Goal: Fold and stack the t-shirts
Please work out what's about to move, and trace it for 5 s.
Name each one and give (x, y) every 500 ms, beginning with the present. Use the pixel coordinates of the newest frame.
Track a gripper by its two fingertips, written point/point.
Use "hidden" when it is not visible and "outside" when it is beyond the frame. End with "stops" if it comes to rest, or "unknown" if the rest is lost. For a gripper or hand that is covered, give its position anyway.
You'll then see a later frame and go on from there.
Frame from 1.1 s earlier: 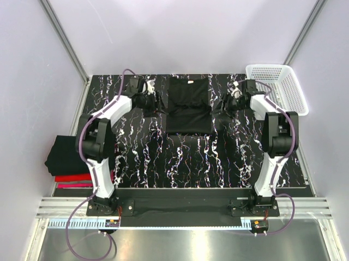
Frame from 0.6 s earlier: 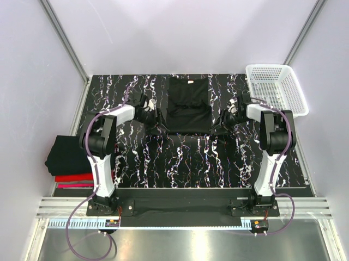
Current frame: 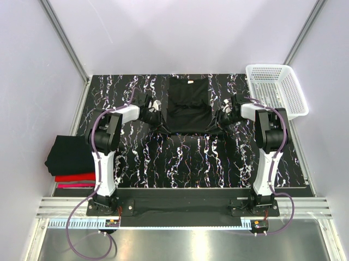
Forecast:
black t-shirt: (189, 105) (189, 105) (191, 109) (192, 113) (193, 104) (191, 105) (192, 105) (192, 110) (171, 132) (154, 150) (127, 147)
left gripper: (171, 133)/(168, 134) (171, 132)/(168, 134) (172, 114)/(170, 116) (173, 123)/(171, 124) (178, 86)/(176, 87) (173, 97)/(165, 100) (176, 99)/(168, 103) (182, 108)/(179, 109) (163, 123)/(161, 125) (146, 138)/(143, 139) (122, 141)/(119, 141)
right gripper: (206, 131)/(209, 133) (207, 130)/(209, 132) (210, 118)/(213, 119) (210, 127)/(212, 128) (212, 90)/(214, 91) (206, 102)/(213, 106) (202, 105)/(210, 109) (204, 105)/(212, 109) (214, 98)/(222, 102) (219, 102)/(229, 106) (218, 102)/(229, 107)

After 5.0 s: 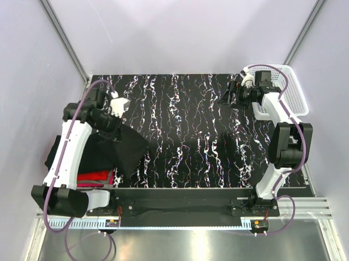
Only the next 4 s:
black t-shirt: (125, 147) (108, 139) (99, 136) (90, 139) (87, 143) (86, 145) (86, 145) (84, 147) (84, 147)
left gripper: (121, 141)/(117, 141) (105, 135)/(102, 136) (95, 132)/(92, 133) (80, 133)/(77, 134) (69, 135)/(66, 136) (66, 134)/(62, 135) (66, 131)/(61, 132) (80, 128)/(70, 129) (113, 116)/(107, 114)
right gripper: (218, 102)/(229, 107) (217, 102)/(228, 107) (216, 102)/(228, 107) (216, 102)/(228, 107) (216, 102)/(228, 107) (216, 102)/(228, 107) (216, 102)/(228, 107) (215, 103)/(227, 107) (209, 106)/(219, 108)

